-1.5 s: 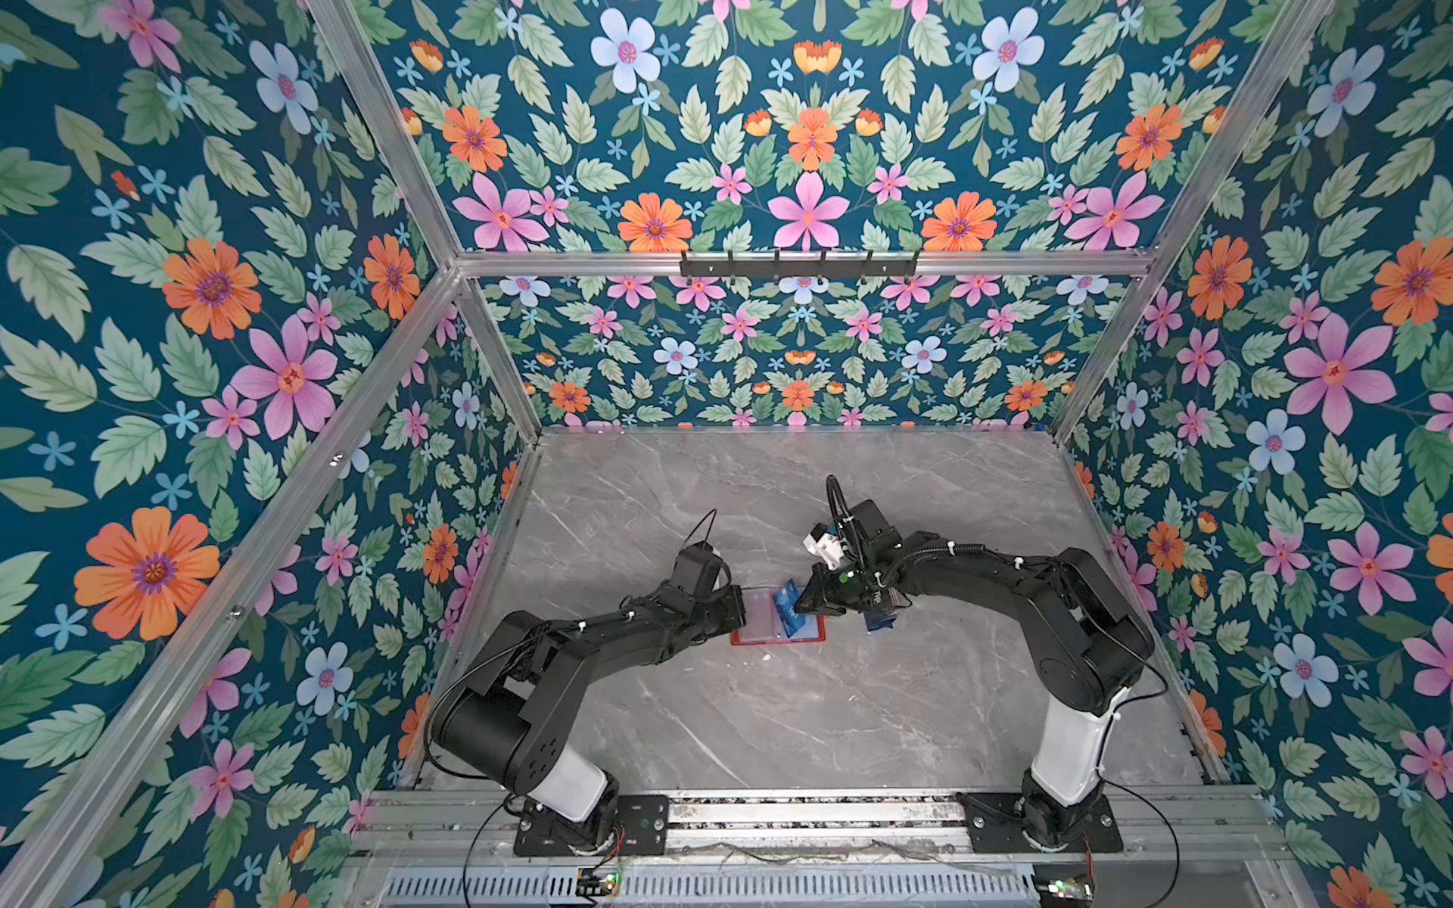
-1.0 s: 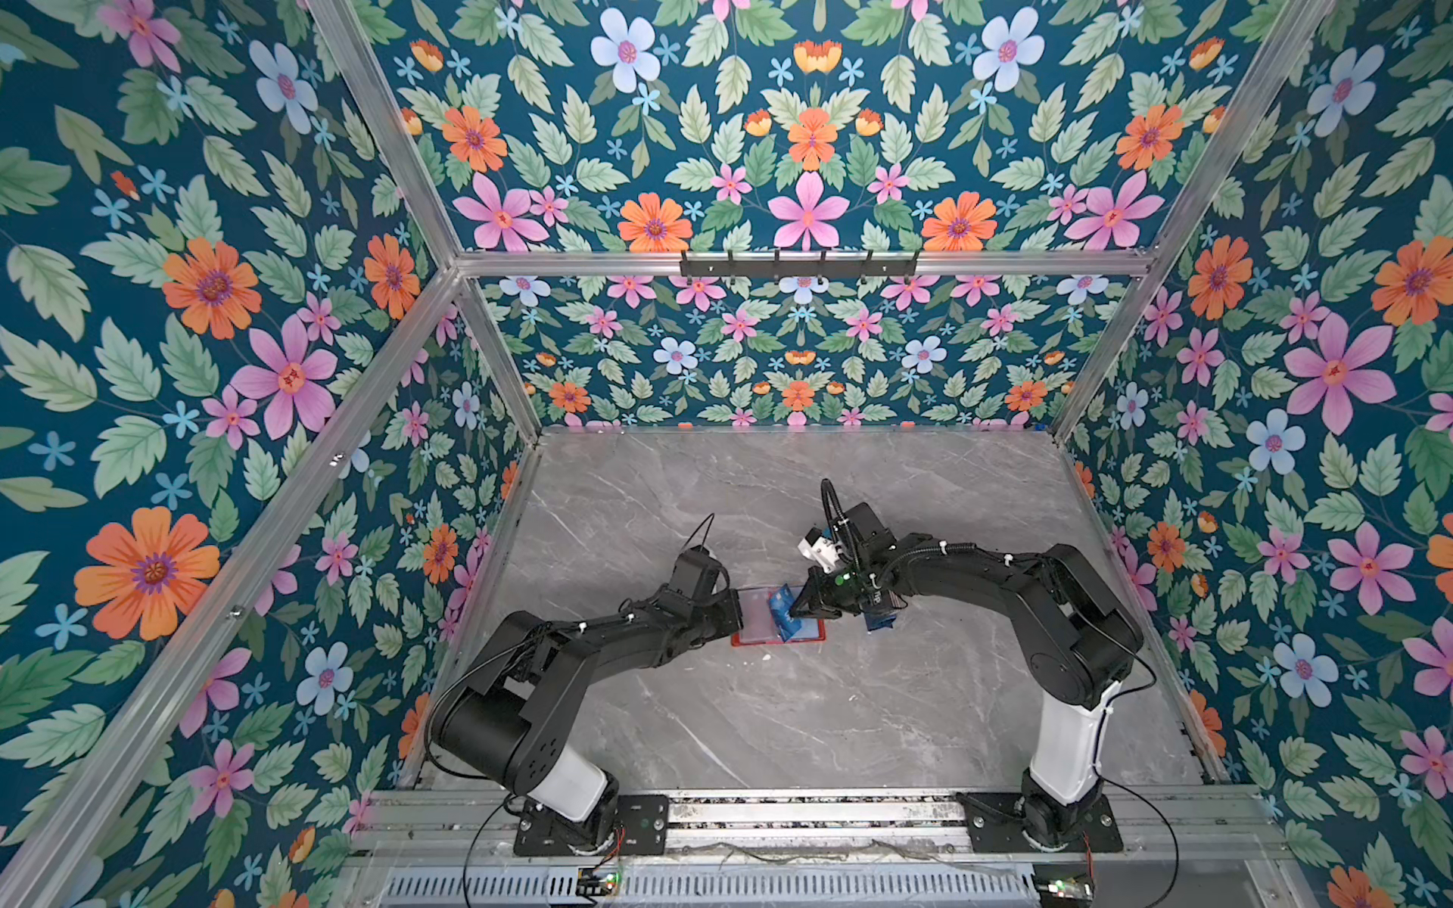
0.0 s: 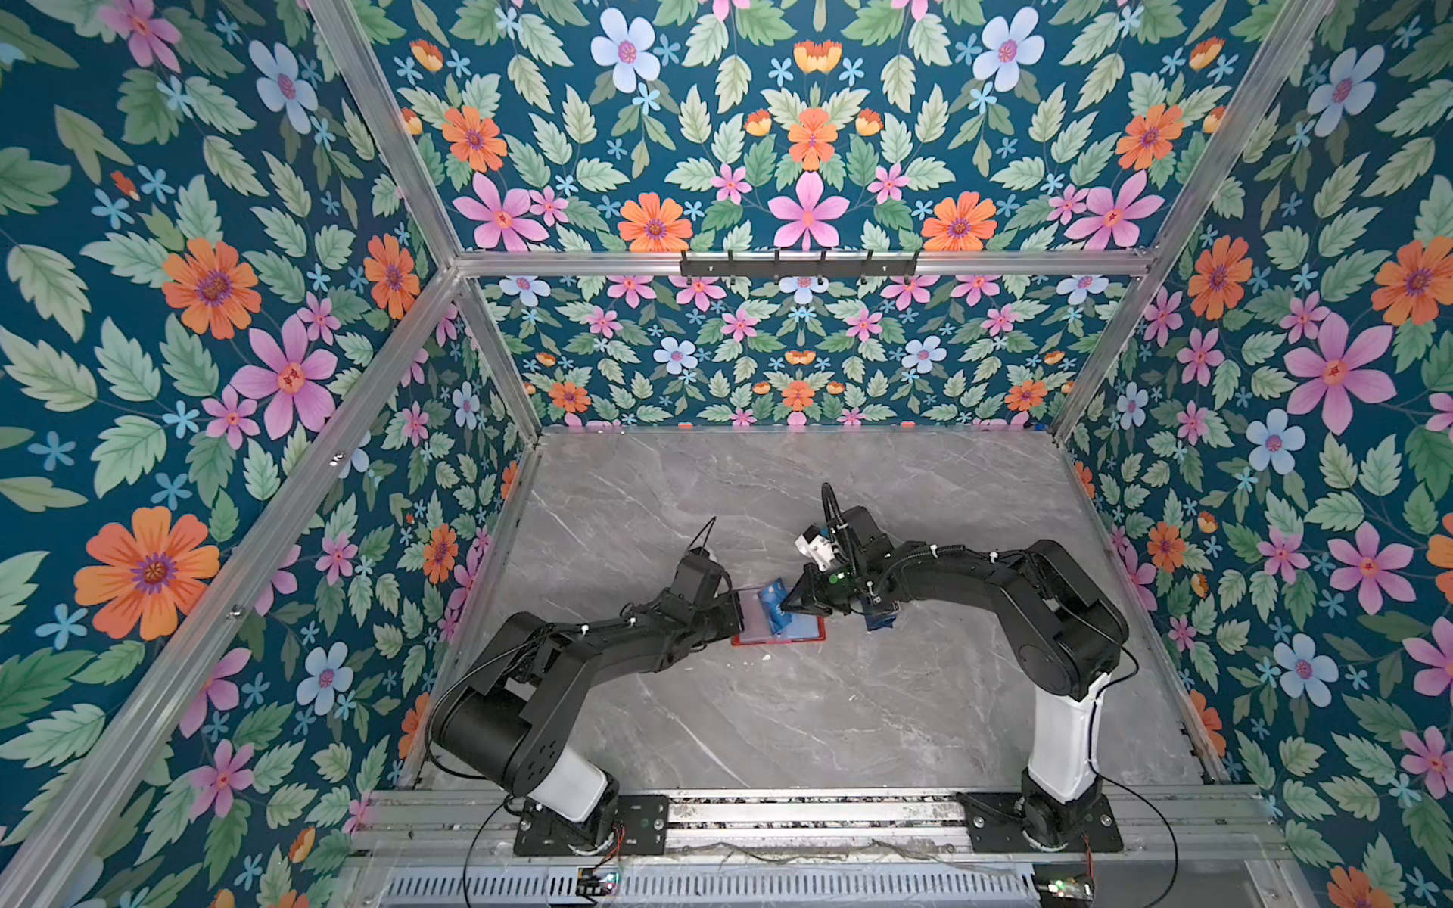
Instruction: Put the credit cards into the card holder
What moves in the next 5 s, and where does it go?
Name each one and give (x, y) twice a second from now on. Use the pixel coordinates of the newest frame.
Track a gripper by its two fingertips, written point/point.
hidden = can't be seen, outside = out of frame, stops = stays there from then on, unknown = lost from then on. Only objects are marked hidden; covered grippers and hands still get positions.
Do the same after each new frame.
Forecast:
robot's right gripper: (782, 607)/(782, 607) (781, 608)/(781, 608) (775, 615)/(785, 618) (778, 609)/(799, 610) (799, 612)/(799, 612) (789, 615)/(794, 614) (780, 616)/(794, 614) (787, 614)/(787, 614) (775, 616)/(783, 615) (786, 617)/(792, 616) (810, 615)/(816, 615)

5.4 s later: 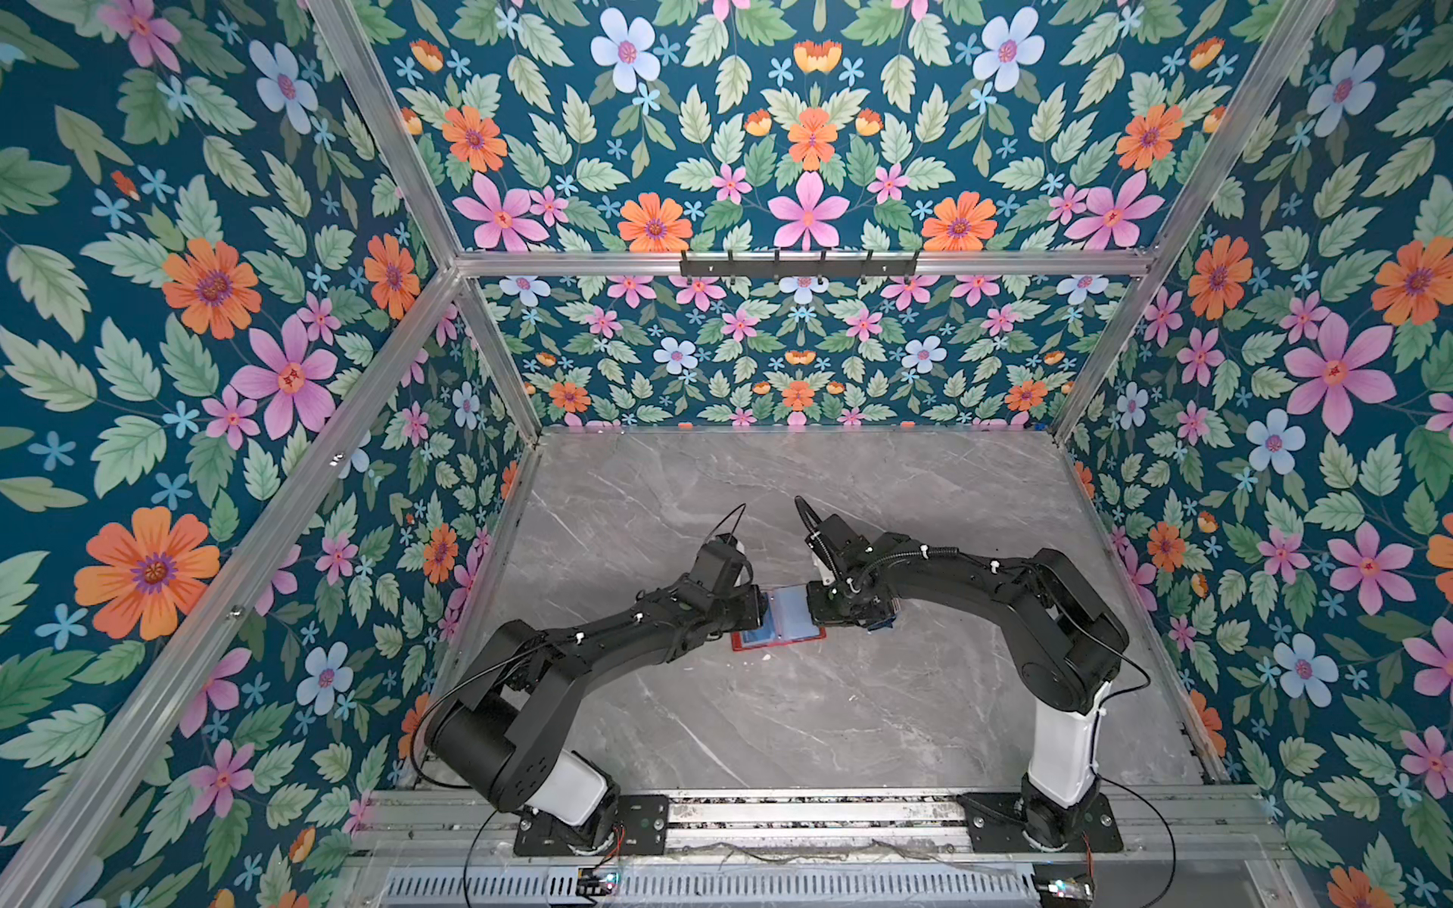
robot's left gripper: (750, 607)/(766, 605) (777, 608)/(789, 607) (776, 610)/(789, 608) (786, 610)/(786, 610) (782, 608)/(782, 608) (778, 610)/(778, 610) (742, 599)/(754, 597) (745, 614)/(748, 614) (744, 619)/(748, 619) (789, 593)/(801, 593) (833, 590)/(852, 590)
robot's right gripper: (814, 622)/(823, 621) (809, 623)/(817, 622) (808, 622)/(816, 622) (809, 624)/(816, 623) (815, 618)/(821, 617) (793, 614)/(804, 614) (769, 618)/(776, 618) (764, 620)/(764, 620) (765, 611)/(766, 611) (821, 591)/(829, 591) (879, 590)/(898, 593)

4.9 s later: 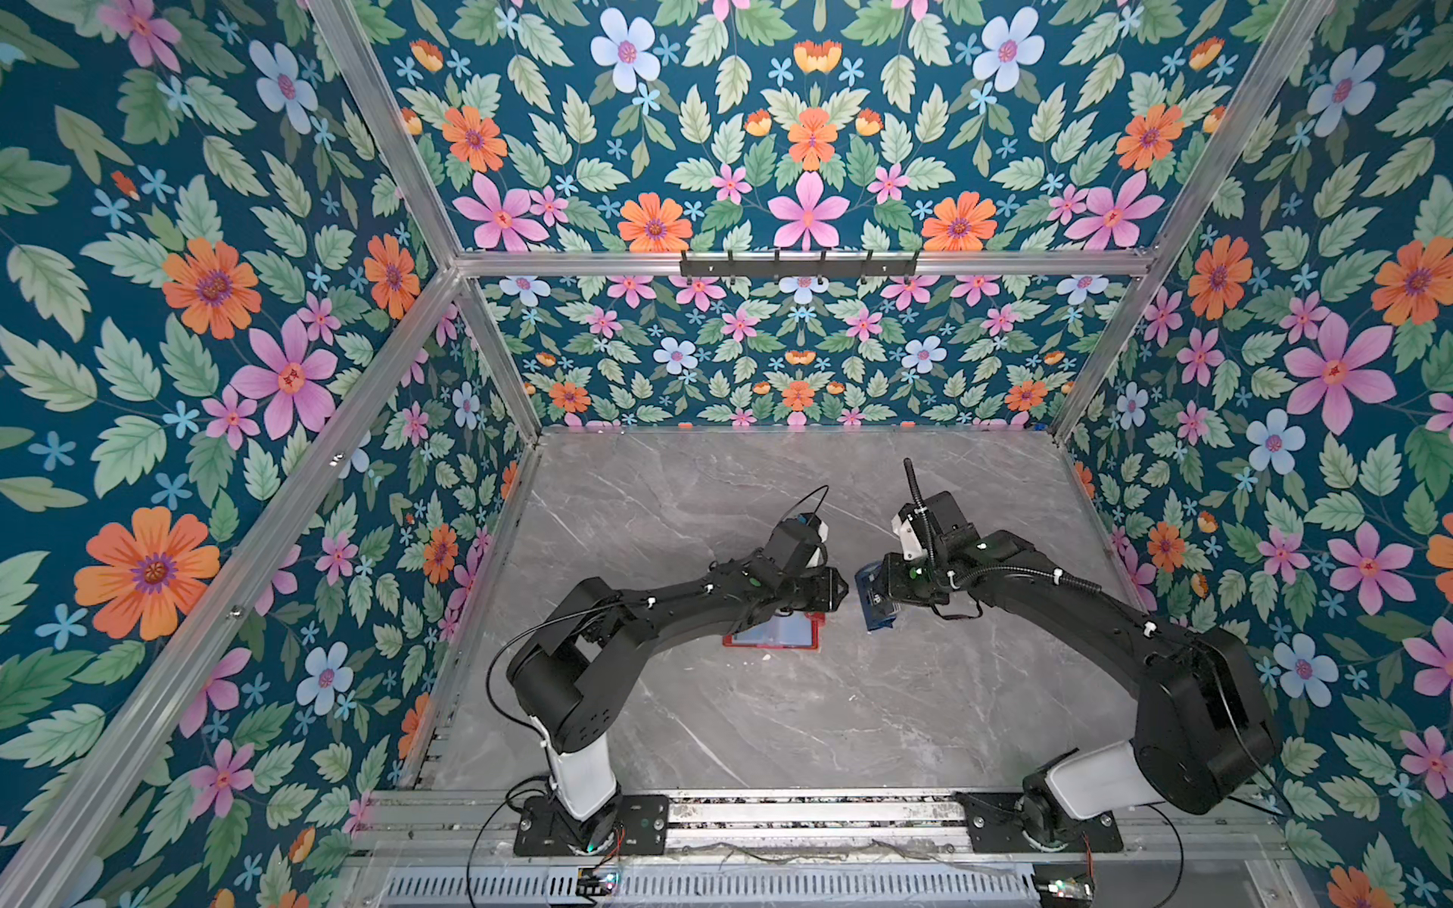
robot's left gripper: (829, 589)/(846, 589) (846, 594)/(865, 593) stops

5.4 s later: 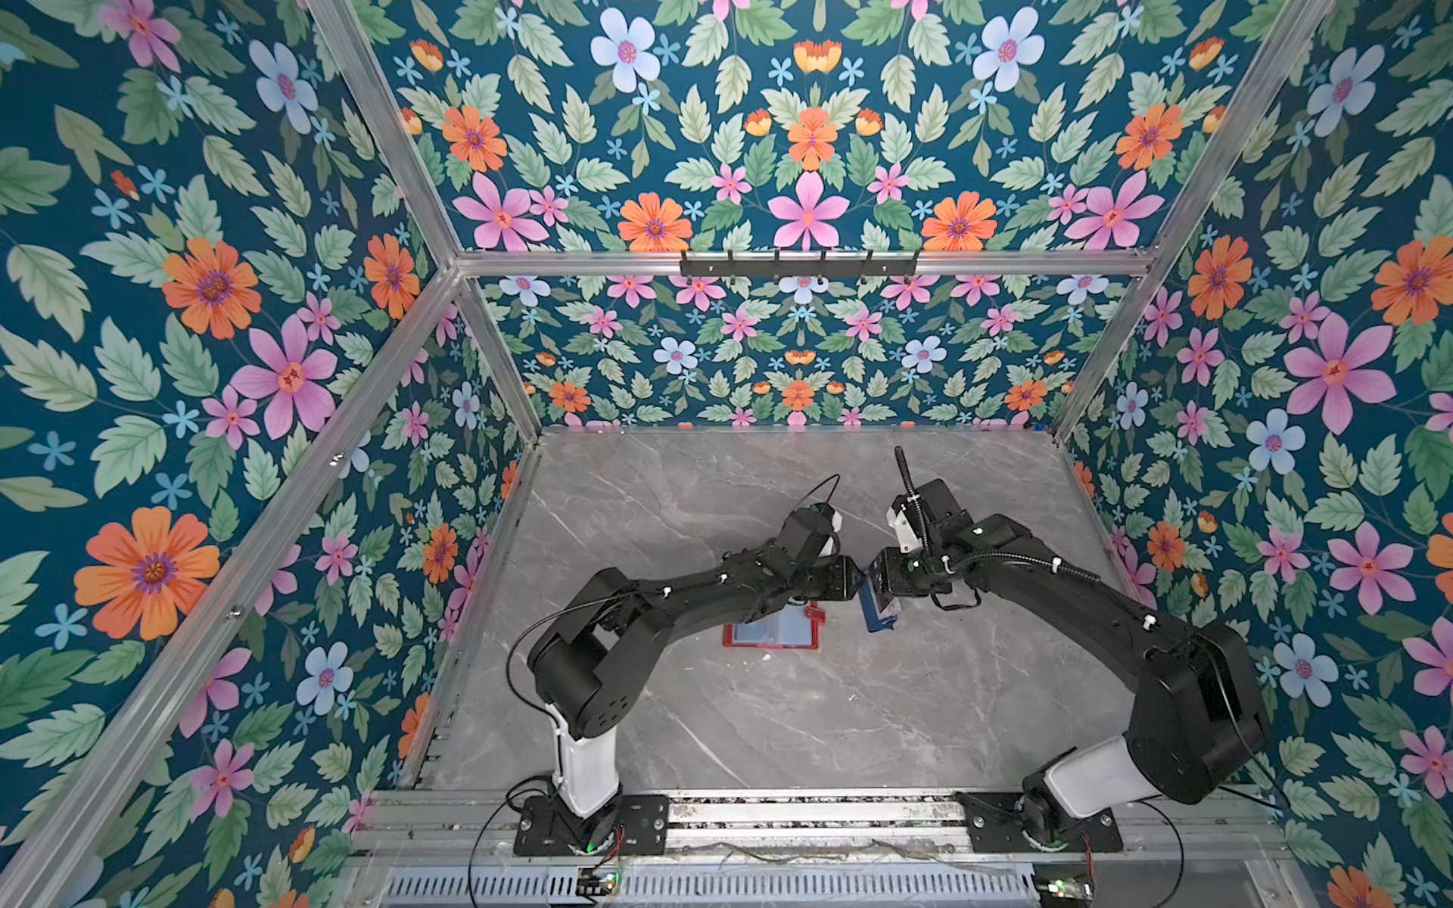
black credit card: (879, 583) (835, 595) (801, 606) (790, 611) (783, 613) stops
robot's left gripper: (846, 579)/(863, 578) (756, 588)/(770, 586) (728, 606)/(729, 606) (730, 617)/(730, 617) stops
robot's right gripper: (884, 583)/(884, 583) (842, 595)/(842, 595) (809, 605)/(809, 605) (797, 610)/(797, 610) (791, 612)/(791, 612) (786, 611)/(786, 611) stops

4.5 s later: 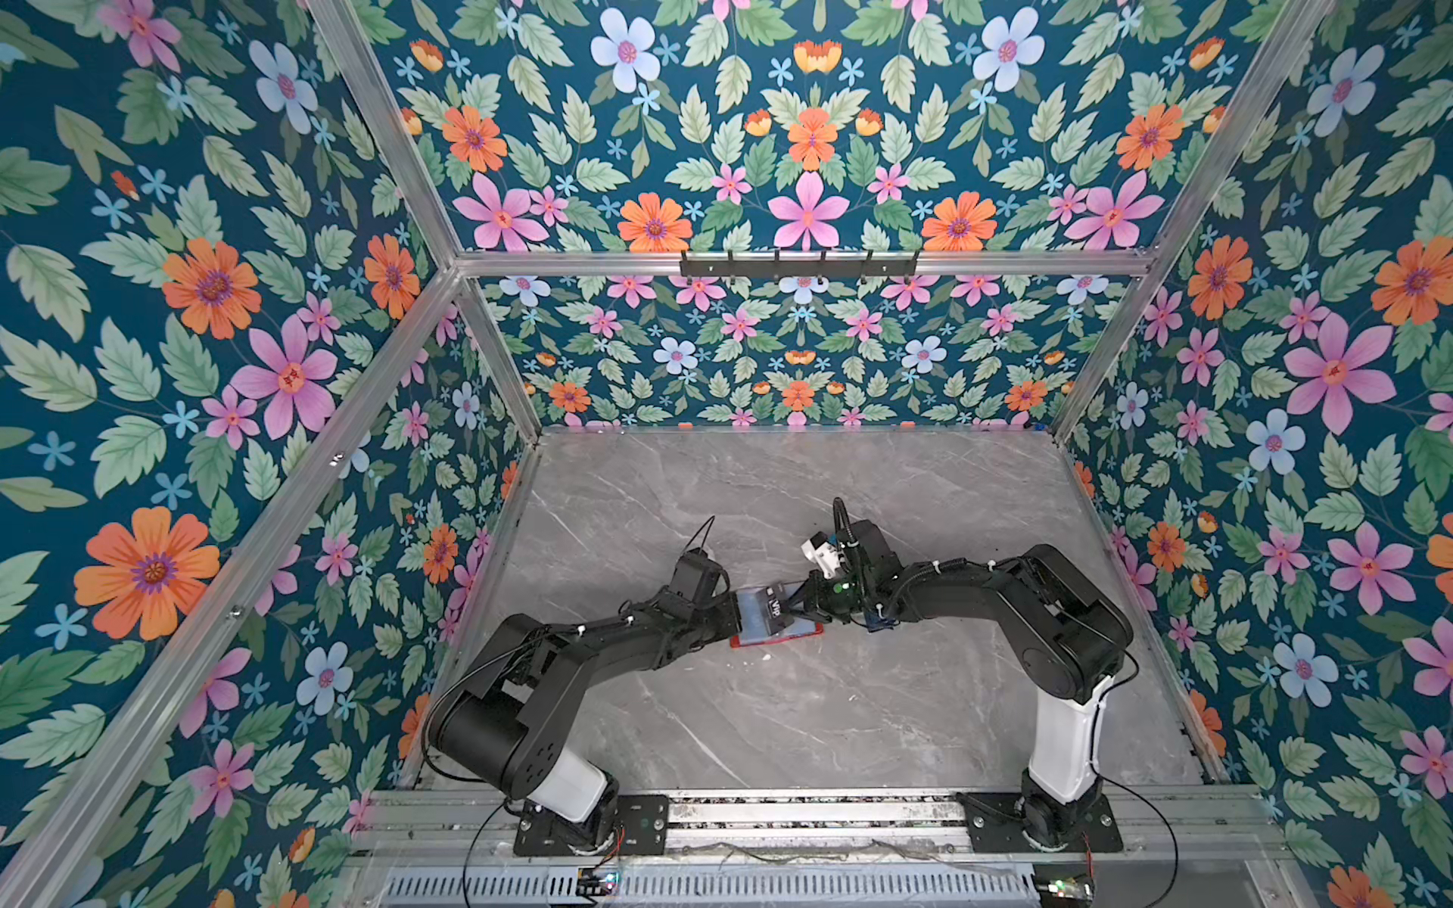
robot's left gripper: (734, 619)/(734, 619) (734, 619)/(734, 619) (734, 619)/(734, 619) (734, 619)/(734, 619) (734, 619)/(734, 619) (734, 620)/(734, 620) (733, 620)/(733, 620) (733, 620)/(733, 620) (734, 619)/(734, 619) (728, 614)/(737, 613) (759, 602)/(775, 600)
robot's right gripper: (782, 609)/(782, 609) (778, 610)/(782, 612) (773, 603)/(793, 606) (798, 609)/(798, 609) (787, 613)/(794, 612) (786, 612)/(793, 612) (784, 611)/(789, 611) (773, 614)/(785, 612) (780, 620)/(794, 618) (806, 623)/(819, 622) (805, 624)/(817, 623)

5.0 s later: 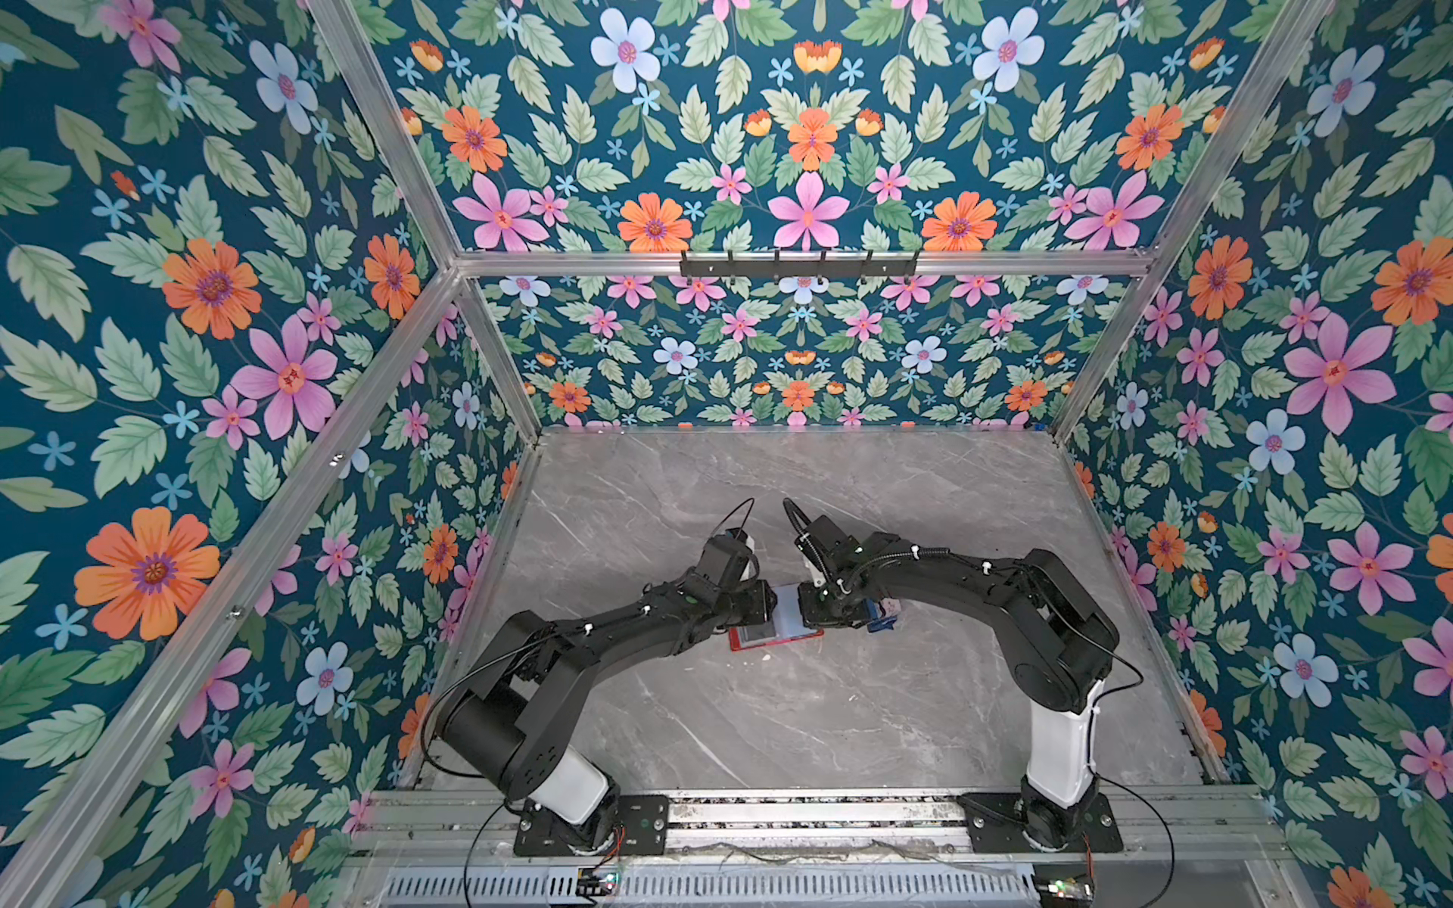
robot's left gripper: (759, 602)/(775, 600) (775, 602)/(790, 600) (783, 604)/(797, 603) (790, 609)/(790, 609) (785, 609)/(785, 609) (780, 610)/(780, 610) (772, 607)/(772, 607) (769, 608)/(771, 608) (733, 594)/(746, 591) (738, 617)/(744, 616) (736, 621)/(744, 620)
robot's right gripper: (805, 624)/(817, 623) (805, 624)/(817, 623) (805, 624)/(817, 623) (806, 623)/(817, 622) (814, 614)/(817, 614) (798, 616)/(807, 616) (808, 617)/(811, 617) (788, 620)/(800, 619) (761, 617)/(770, 617) (758, 621)/(758, 621) (765, 605)/(771, 605)

